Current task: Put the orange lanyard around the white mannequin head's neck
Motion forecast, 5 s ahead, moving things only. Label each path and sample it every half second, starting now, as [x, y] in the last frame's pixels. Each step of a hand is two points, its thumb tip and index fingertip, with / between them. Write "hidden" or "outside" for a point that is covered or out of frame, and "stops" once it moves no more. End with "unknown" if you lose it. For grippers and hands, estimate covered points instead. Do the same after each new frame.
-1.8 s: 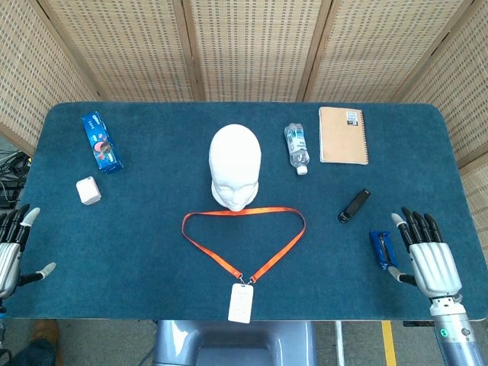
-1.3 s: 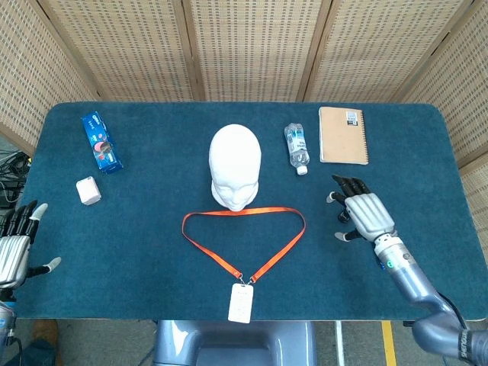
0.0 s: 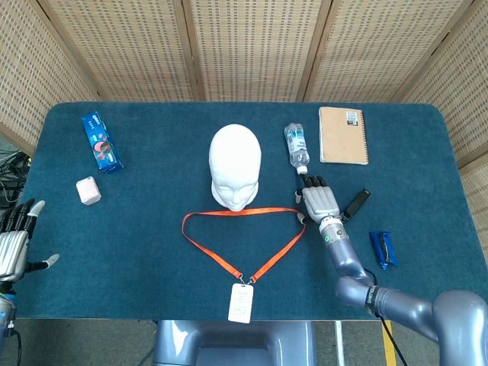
orange lanyard with white badge: [243, 259] [243, 259] [243, 259] [244, 260] [243, 260] [242, 259] [242, 259] [242, 260] [242, 261] [240, 261] [236, 238]
left robot hand: [59, 255]/[43, 201] [57, 255]/[42, 201] [60, 255]/[47, 201] [106, 237]/[104, 184] [174, 215]/[181, 199] [195, 217]/[200, 205] [198, 219]/[201, 210] [199, 217]/[200, 213] [197, 219]/[198, 215] [187, 217]/[188, 213] [177, 198]/[177, 194]
right robot hand: [298, 214]/[297, 203] [300, 213]/[300, 210] [296, 216]/[297, 211] [299, 218]/[300, 214] [296, 217]/[297, 213] [293, 217]/[294, 214] [292, 218]/[294, 215] [294, 220]/[295, 216] [294, 221]/[295, 217] [292, 219]/[292, 215] [286, 199]/[286, 195]

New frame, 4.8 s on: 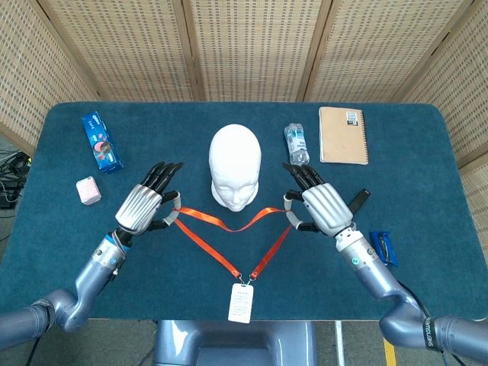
orange lanyard with white badge: [236, 259] [237, 210] [240, 187] [241, 175] [243, 182] [244, 187] [244, 187] [244, 187] [244, 187] [244, 190] [243, 201]
left robot hand: [177, 212]/[178, 208] [177, 179]/[177, 175] [181, 158]/[180, 152] [176, 147]/[179, 129] [172, 143]/[158, 97] [142, 162]/[123, 101] [100, 202]/[82, 142] [75, 230]/[55, 174] [77, 230]/[59, 175] [79, 231]/[62, 175] [81, 232]/[65, 176]
right robot hand: [287, 213]/[287, 209] [285, 180]/[285, 176] [288, 153]/[288, 148] [292, 134]/[296, 119] [301, 134]/[320, 90] [327, 154]/[344, 99] [342, 187]/[336, 152] [305, 227]/[291, 203] [282, 234]/[269, 217] [281, 242]/[270, 230] [277, 263]/[264, 252]

